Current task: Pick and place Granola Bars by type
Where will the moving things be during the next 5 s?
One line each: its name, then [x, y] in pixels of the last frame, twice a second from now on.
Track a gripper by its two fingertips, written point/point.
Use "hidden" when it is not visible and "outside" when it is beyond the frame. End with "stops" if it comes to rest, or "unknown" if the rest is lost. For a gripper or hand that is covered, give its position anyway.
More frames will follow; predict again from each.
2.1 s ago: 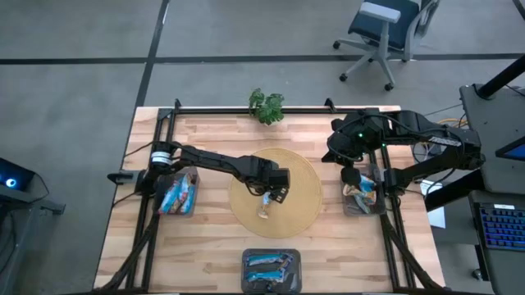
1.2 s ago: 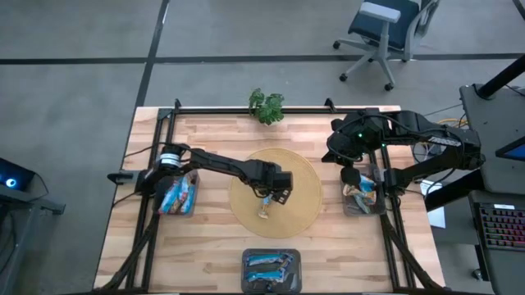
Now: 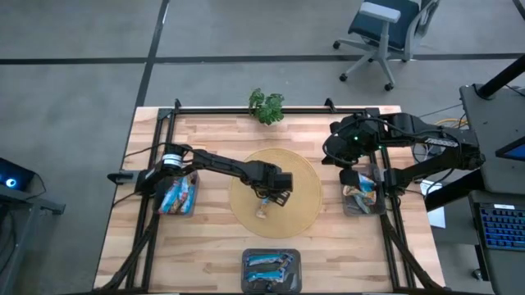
granola bar in blue and clear wrapper: [264, 204] [263, 204] [263, 204] [264, 204] [264, 205] [266, 204] [270, 203] [276, 199] [285, 200] [294, 188] [302, 167]
robot's left gripper: [265, 190]/[272, 194] [266, 190]/[271, 193] [266, 190]/[271, 193] [267, 191]/[271, 194] [268, 191]/[271, 193] [272, 192]/[273, 193] [276, 191]/[276, 191] [278, 184]/[278, 184] [283, 184]/[283, 184] [295, 184]/[295, 184] [303, 157]/[303, 157]
robot's right gripper: [322, 164]/[322, 164] [322, 164]/[322, 164] [322, 164]/[322, 164] [322, 164]/[322, 164] [322, 164]/[322, 164] [322, 164]/[322, 164] [322, 164]/[322, 164] [322, 164]/[322, 164] [322, 164]/[322, 164] [331, 158]/[331, 158] [331, 156]/[331, 155]

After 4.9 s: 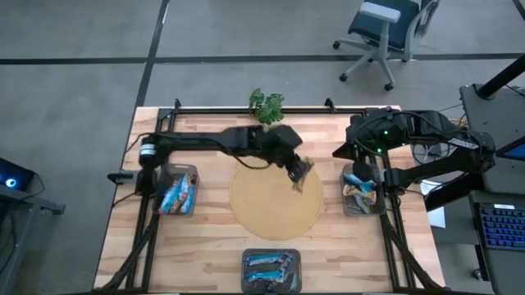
granola bar in blue and clear wrapper: [303, 175] [301, 133] [303, 129] [305, 127] [306, 126] [307, 126] [309, 128] [314, 132] [320, 136] [342, 151] [358, 163]
robot's left gripper: [303, 166]/[303, 166] [298, 122]/[298, 122] [300, 116]/[300, 116] [302, 114]/[302, 114] [303, 114]/[303, 115] [303, 115]/[303, 115] [303, 115]/[303, 115] [300, 119]/[303, 125] [264, 115]/[268, 123] [251, 118]/[255, 126] [247, 136]/[251, 143]
robot's right gripper: [333, 156]/[333, 156] [319, 152]/[320, 142] [308, 148]/[309, 132] [302, 143]/[305, 127] [297, 142]/[300, 128] [296, 139]/[298, 132] [297, 137]/[298, 134] [298, 137]/[298, 135] [313, 148]/[313, 146] [343, 163]/[344, 161] [358, 174]/[359, 172]

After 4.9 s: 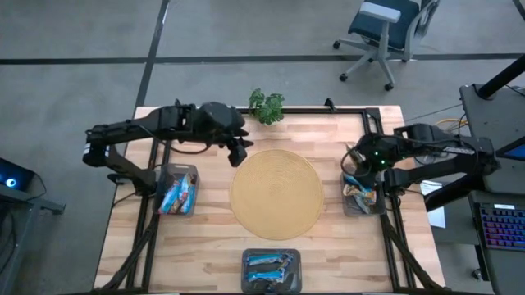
granola bar in blue and clear wrapper: [357, 160] [361, 176] [360, 185] [360, 193] [360, 200] stops
robot's left gripper: [248, 134]/[252, 142] [240, 139]/[245, 146] [239, 139]/[243, 146] [239, 139]/[243, 145] [239, 139]/[243, 145] [239, 139]/[243, 145] [241, 143]/[243, 145] [242, 134]/[242, 134] [219, 134]/[219, 134] [225, 153]/[225, 153] [219, 153]/[219, 153]
robot's right gripper: [355, 170]/[356, 169] [363, 189]/[364, 187] [365, 193]/[367, 192] [366, 195]/[368, 194] [364, 197]/[370, 193] [358, 196]/[362, 192] [334, 188]/[334, 187] [318, 174]/[318, 174] [324, 147]/[324, 147] [323, 144]/[323, 144] [333, 152]/[333, 152]

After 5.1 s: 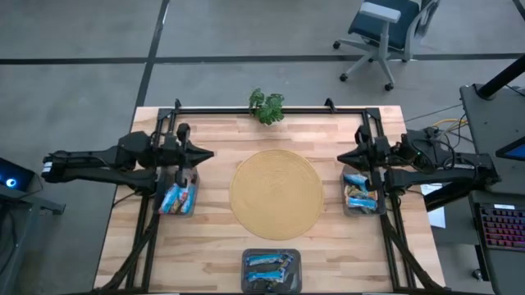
robot's left gripper: [215, 154]/[215, 154] [212, 162]/[212, 162] [213, 167]/[213, 167] [214, 171]/[214, 171] [216, 174]/[216, 174] [215, 176]/[215, 176] [213, 174]/[213, 174] stops
robot's right gripper: [336, 157]/[336, 157] [341, 166]/[341, 166] [338, 171]/[338, 171] [335, 174]/[335, 174] [333, 175]/[333, 175] stops

